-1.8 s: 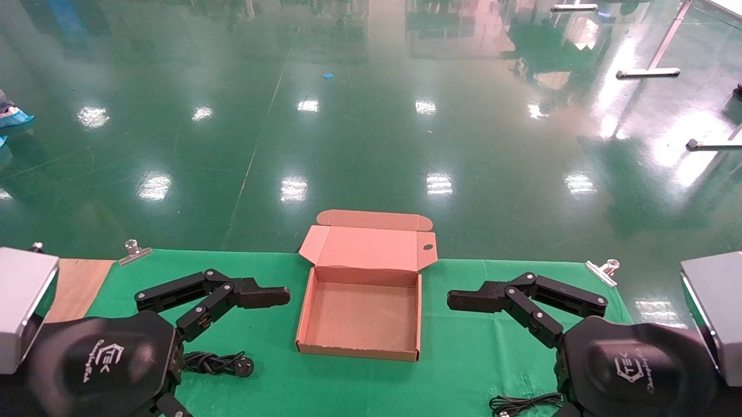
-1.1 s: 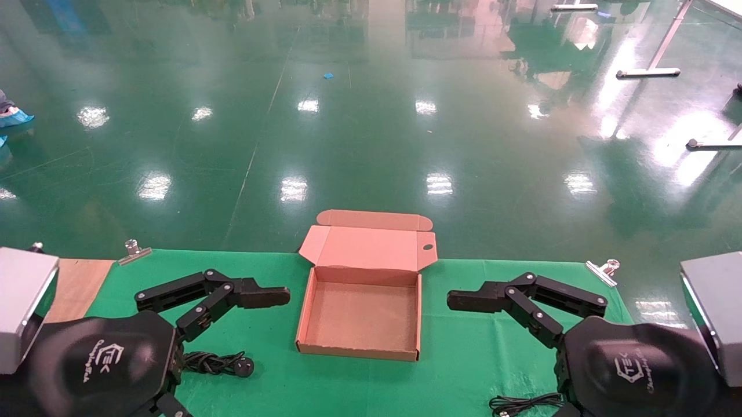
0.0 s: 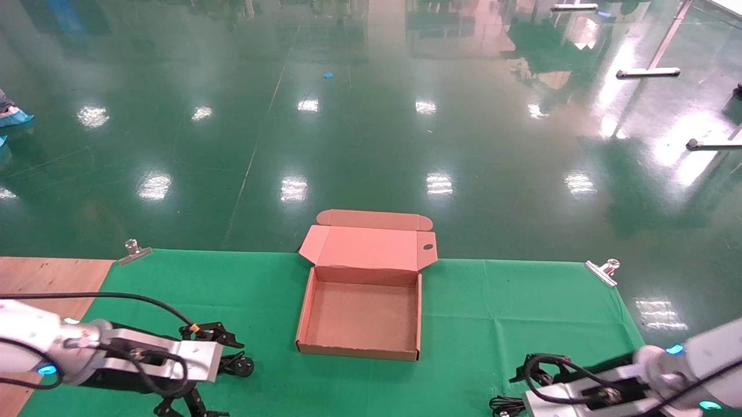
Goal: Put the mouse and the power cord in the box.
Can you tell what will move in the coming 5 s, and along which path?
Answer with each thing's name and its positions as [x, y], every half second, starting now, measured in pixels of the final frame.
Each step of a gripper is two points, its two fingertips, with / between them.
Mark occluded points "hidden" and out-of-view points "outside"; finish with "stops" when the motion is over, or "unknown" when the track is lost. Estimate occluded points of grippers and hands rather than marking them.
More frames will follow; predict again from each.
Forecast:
bundled black power cord: [209, 364] [209, 364] [209, 364] [209, 364] [209, 364] [210, 362] [212, 364] [212, 375] [212, 381] [239, 334] [285, 224]
black wired mouse: hidden [623, 408] [623, 408] [623, 408] [623, 408] [623, 408] [621, 405] [616, 400] [610, 393] [531, 338] [459, 267]
robot's left gripper: [227, 407]/[240, 353] [196, 382]/[209, 336] [186, 371]/[197, 327] [187, 381]/[199, 336] [188, 380]/[198, 340] [191, 376]/[198, 348] [194, 370]/[197, 358] [194, 368]/[196, 361] [198, 373]/[199, 368] [222, 325]/[223, 321] [275, 216]/[275, 212]
robot's right gripper: outside/[513, 395] outside/[507, 381] outside/[507, 386] outside/[510, 384] outside/[508, 385] outside/[508, 395] outside/[510, 405] [516, 400]/[514, 393] [520, 380]/[518, 373] [494, 323]/[492, 317] [432, 237]/[430, 230]

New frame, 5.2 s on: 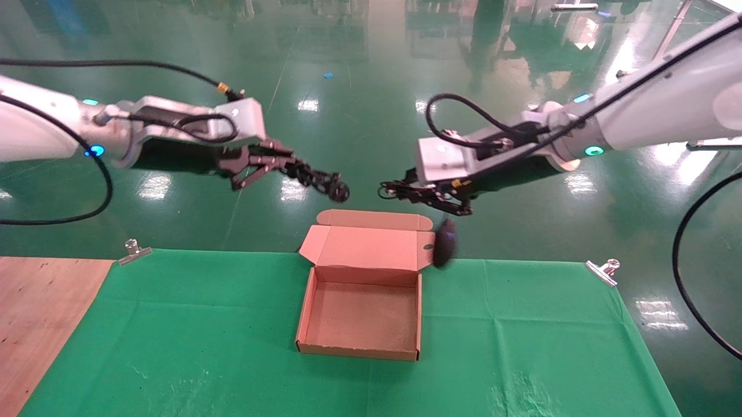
bundled black power cord: [304, 173] [331, 187] [362, 227] [366, 273] [371, 298] [362, 305] [359, 311] stops
black wired mouse: [444, 243] [422, 236] [435, 251] [443, 270] [461, 285] [445, 276] [420, 276] [395, 286] [386, 291] [389, 297] [393, 298]
robot's left gripper: [285, 180]/[285, 176] [316, 183]/[315, 179] [351, 222]/[350, 219] [355, 264]/[355, 261] [359, 287]/[359, 284] [358, 289]/[357, 284] [330, 279]/[325, 264] [263, 263]/[248, 231] [227, 248]/[203, 210] [224, 246]/[199, 206] [223, 245]/[199, 206]
robot's right gripper: [412, 214]/[411, 207] [402, 206]/[400, 199] [417, 227]/[416, 220] [422, 237]/[420, 230] [424, 239]/[422, 232] [415, 242]/[413, 235] [387, 242]/[385, 235] [358, 255]/[356, 249] [348, 273]/[347, 267] [348, 304]/[347, 298] [351, 312]/[350, 304]

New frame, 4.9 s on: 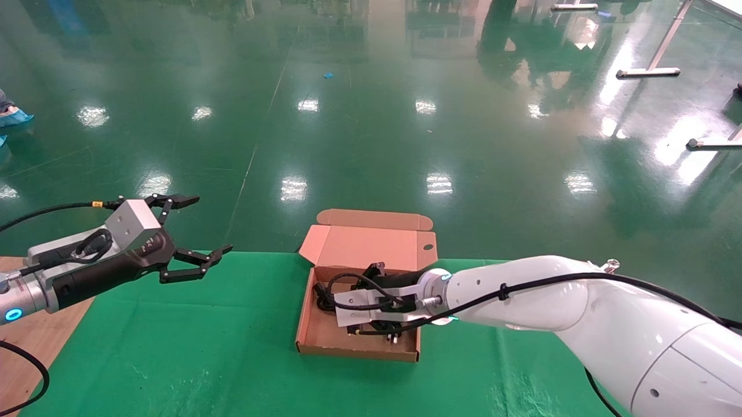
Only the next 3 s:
robot's left gripper: [223, 245]/[199, 206] [225, 244]/[200, 204] [238, 235]/[212, 193] [253, 241]/[228, 191] [266, 281]/[249, 217] [275, 386]/[274, 289] outside/[281, 321]
robot's right gripper: [351, 311]/[350, 305] [352, 317]/[349, 301] [344, 349]/[347, 312] [346, 362]/[359, 309] [375, 367]/[390, 302] outside/[442, 320] outside/[462, 338]

